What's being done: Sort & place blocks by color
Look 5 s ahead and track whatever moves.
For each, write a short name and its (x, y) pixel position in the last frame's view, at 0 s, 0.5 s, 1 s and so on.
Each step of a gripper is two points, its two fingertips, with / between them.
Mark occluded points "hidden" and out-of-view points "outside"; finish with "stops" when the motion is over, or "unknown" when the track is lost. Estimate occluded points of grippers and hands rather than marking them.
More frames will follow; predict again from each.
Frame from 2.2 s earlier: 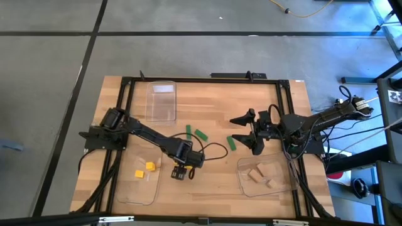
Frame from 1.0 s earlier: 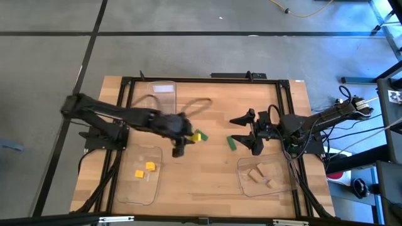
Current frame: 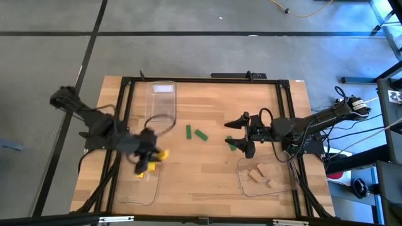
long yellow block: (160, 156) hidden hidden hidden hidden (141, 183) stops
robot's left gripper: (161, 155)/(161, 160) (138, 186)/(139, 191) (145, 184)/(144, 189) (143, 183)/(142, 187) (141, 178)/(139, 191) (164, 118)/(167, 130) (176, 114)/(175, 125) (176, 114)/(175, 125) (176, 114)/(175, 125) (176, 112)/(176, 123) (175, 109)/(176, 119)
robot's right gripper: (225, 140)/(225, 125) (225, 141)/(225, 127) (225, 142)/(225, 128) (224, 142)/(225, 128) (224, 142)/(225, 128) (225, 140)/(225, 125) (227, 131)/(227, 117) (227, 131)/(227, 117) (225, 134)/(226, 120) (226, 136)/(231, 124) (229, 142)/(240, 136)

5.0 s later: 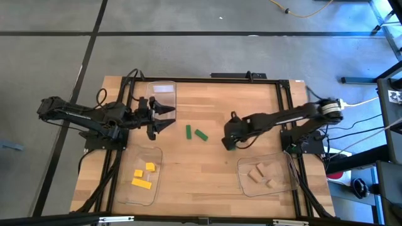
green block: (231, 143) (231, 143) hidden hidden hidden (200, 130) (200, 130) (197, 128) (168, 116) (165, 116) hidden
robot's left gripper: (175, 109)/(176, 119) (175, 108)/(176, 118) (175, 107)/(176, 118) (177, 110)/(177, 120) (181, 115)/(182, 126) (197, 119)/(197, 131) (206, 123)/(205, 134) (203, 124)/(203, 128) (173, 111)/(173, 115) (169, 111)/(169, 115) (162, 89)/(164, 92)
robot's right gripper: (229, 142)/(240, 136) (227, 146)/(238, 140) (230, 150)/(238, 146) (233, 145)/(236, 142) (202, 136)/(202, 132) (202, 135)/(202, 131) (202, 136)/(202, 132) (202, 137)/(203, 130) (225, 130)/(230, 117) stops

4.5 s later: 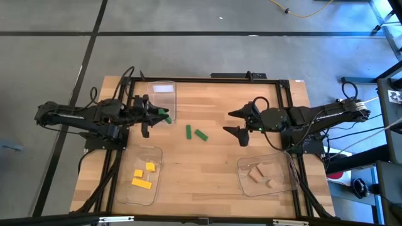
green block: (165, 116) hidden hidden (162, 102) (163, 102) (163, 102) hidden hidden hidden (163, 102) (163, 102)
robot's left gripper: (169, 111)/(169, 115) (162, 89)/(164, 92) (164, 96)/(165, 99) (165, 99)/(165, 102) (164, 99)/(165, 102) (165, 91)/(167, 99) (183, 83)/(184, 91) (176, 108)/(176, 117) stops
robot's right gripper: (223, 128)/(229, 115) (224, 129)/(229, 115) (224, 129)/(230, 116) (225, 128)/(231, 117) (225, 126)/(231, 115) (225, 126)/(231, 115) (225, 127)/(231, 114) (222, 127)/(227, 113) (222, 128)/(226, 114) (220, 127)/(225, 114) (205, 139)/(212, 126)

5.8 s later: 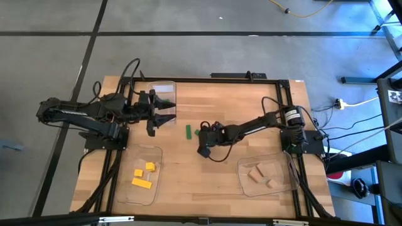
green block: (201, 135) (204, 133) (206, 131) (207, 128) (201, 118) (201, 117) (200, 119) (193, 115) (176, 113) (166, 112) (165, 104)
robot's left gripper: (176, 105)/(176, 115) (176, 105)/(176, 115) (176, 105)/(176, 115) (178, 106)/(178, 116) (192, 112)/(191, 122) (202, 114)/(201, 123) (202, 112)/(202, 119) (200, 113)/(200, 117) (174, 107)/(174, 111) (166, 109)/(166, 112) (166, 108)/(166, 111)
robot's right gripper: (200, 145)/(208, 133) (204, 143)/(207, 137) (219, 143)/(221, 140) (208, 134)/(209, 131) (202, 125)/(203, 121) (202, 125)/(203, 121) (202, 126)/(203, 122) (203, 127)/(203, 122) (225, 122)/(228, 112) (232, 125)/(234, 116) (232, 125)/(234, 115)

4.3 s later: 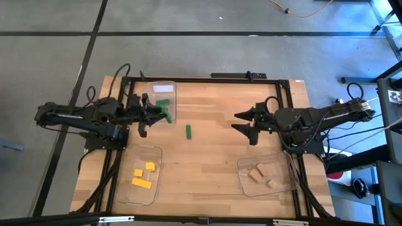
green block: (166, 115) (165, 107) (164, 99) (158, 99) hidden (158, 107) (162, 110) (162, 111) (161, 111) hidden hidden
robot's left gripper: (167, 111)/(167, 114) (166, 108)/(166, 112) (166, 96)/(167, 99) (159, 101)/(160, 104) (157, 103)/(159, 106) (161, 104)/(162, 107) (165, 111)/(166, 113) (165, 110)/(165, 113) (164, 102)/(165, 109) (180, 89)/(182, 96) (181, 111)/(181, 120)

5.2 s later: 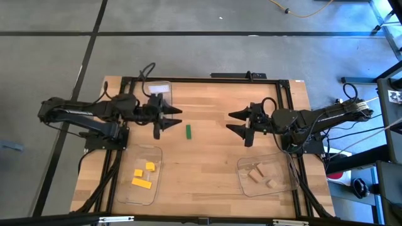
green block: (188, 132) (188, 132) hidden hidden hidden hidden hidden (185, 121) stops
robot's left gripper: (182, 112)/(182, 120) (184, 114)/(184, 122) (187, 123)/(184, 132) (192, 135)/(186, 141) (191, 130)/(185, 135) (188, 130)/(181, 134) (190, 122)/(186, 129) (188, 112)/(194, 116) (183, 114)/(188, 119) (183, 115)/(188, 120) (183, 111)/(187, 117)
robot's right gripper: (226, 125)/(229, 115) (226, 126)/(229, 115) (230, 120)/(230, 109) (233, 116)/(232, 105) (233, 115)/(232, 105) (233, 115)/(232, 105) (232, 116)/(232, 106) stops

